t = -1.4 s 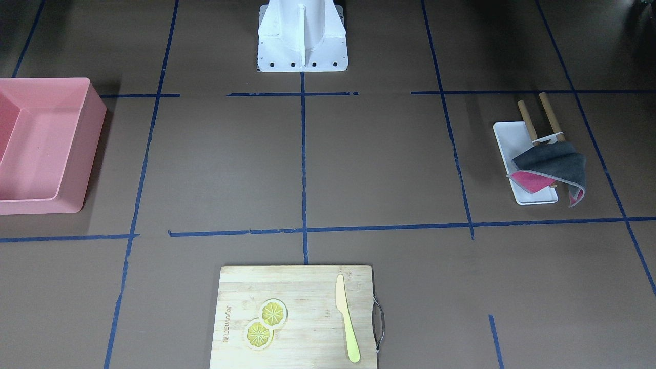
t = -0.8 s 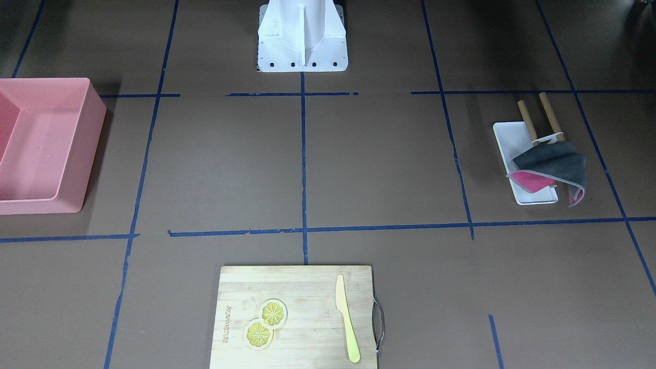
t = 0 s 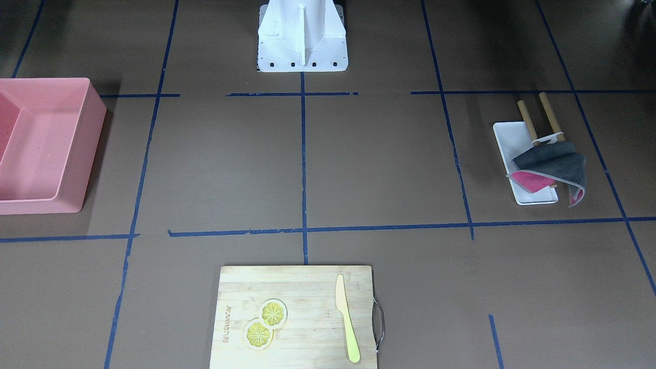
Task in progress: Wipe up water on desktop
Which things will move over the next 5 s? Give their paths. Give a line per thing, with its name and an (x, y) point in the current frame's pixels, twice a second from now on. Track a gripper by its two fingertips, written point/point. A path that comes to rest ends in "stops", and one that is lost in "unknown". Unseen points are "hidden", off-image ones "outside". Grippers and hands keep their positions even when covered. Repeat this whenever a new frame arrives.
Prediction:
gray and pink cloth: (550, 169) (550, 169) (550, 169) (551, 169) (552, 169) (553, 169) (555, 169) (561, 159) (564, 150) (544, 140) (490, 155)
robot's left gripper: outside outside (655, 128)/(628, 123) (614, 148)/(588, 144) (600, 156)/(574, 152) (591, 158)/(572, 156) (579, 159)/(576, 159) (573, 151)/(573, 151) (592, 135)/(592, 135) (578, 124)/(578, 124) (506, 143)/(505, 143)

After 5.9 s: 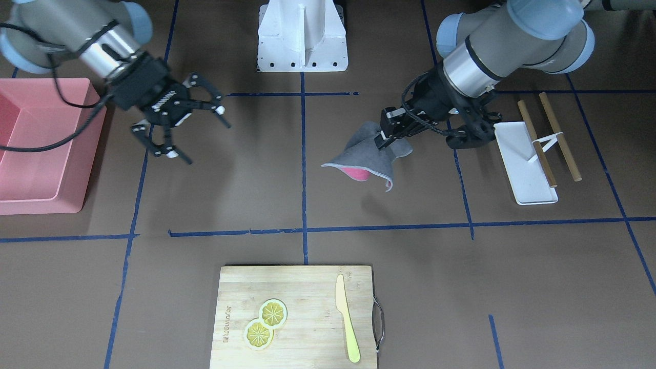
gray and pink cloth: (367, 156) (335, 140) (323, 135) (313, 130) (305, 126) (306, 127) (299, 136) (291, 146) (283, 152) (280, 121) (246, 128)
robot's left gripper: (380, 142)/(379, 142) (342, 126)/(341, 126) (316, 115)/(315, 115) (306, 109)/(305, 108) (305, 111)/(304, 110) (306, 111)/(305, 111) (306, 111)/(305, 111) (307, 112)/(305, 111) (327, 114)/(294, 105) (355, 119)/(319, 111) (437, 140)/(403, 130)
robot's right gripper: (225, 128)/(190, 161) (277, 112)/(246, 142) (292, 105)/(262, 134) (295, 104)/(266, 132) (295, 105)/(269, 131) (290, 116)/(280, 126) (286, 121)/(285, 122) (286, 120)/(285, 121) (284, 118)/(284, 118) (271, 92)/(270, 93) (238, 86)/(238, 87)

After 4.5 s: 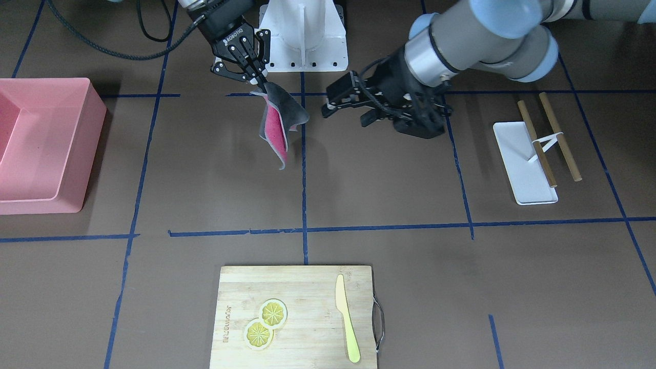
gray and pink cloth: (280, 120) (245, 128) (214, 136) (193, 143) (172, 150) (171, 160) (188, 166) (206, 158) (248, 140) (258, 139) (245, 150)
robot's left gripper: (358, 119)/(322, 111) (441, 142)/(407, 132) (533, 180)/(487, 167) (598, 157)/(543, 148) outside/(618, 130) outside/(631, 119) outside/(631, 118) outside/(632, 123) outside/(633, 128) outside/(634, 129) outside
robot's right gripper: (270, 91)/(269, 91) (236, 87)/(236, 87) (193, 100)/(192, 100) (162, 101)/(161, 101) (136, 110)/(135, 111) (151, 136)/(150, 136) (183, 141)/(183, 141) (232, 134)/(231, 134) (275, 113)/(275, 114) (287, 109)/(286, 110) (235, 151)/(234, 151)

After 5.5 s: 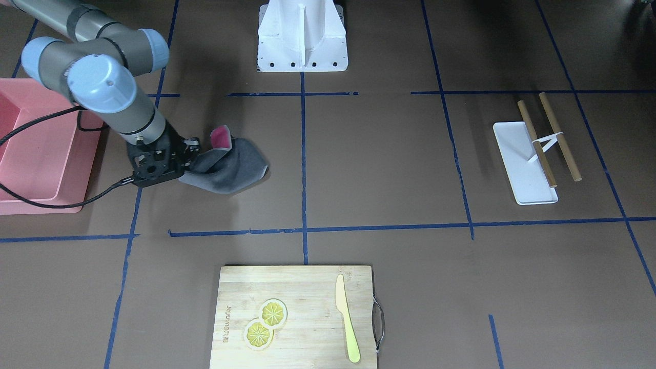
gray and pink cloth: (226, 165) (222, 164) (218, 163) (215, 154) (214, 136) (199, 116) (135, 91) (95, 107) (56, 122) (16, 138) (21, 144)
robot's right gripper: (175, 172)/(174, 172) (142, 179)/(141, 180) (178, 156)/(177, 157) (223, 112)/(222, 113) (232, 80)/(232, 81) (185, 72)/(184, 72) (106, 34)/(106, 34) (16, 44)/(16, 44) outside outside outside

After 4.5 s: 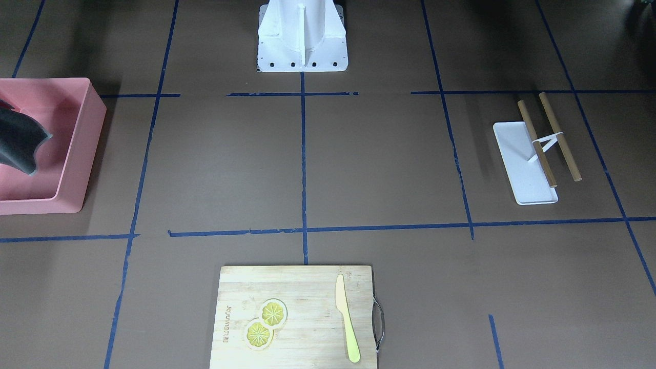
gray and pink cloth: (14, 138) (21, 145) (27, 151) (33, 156) stops

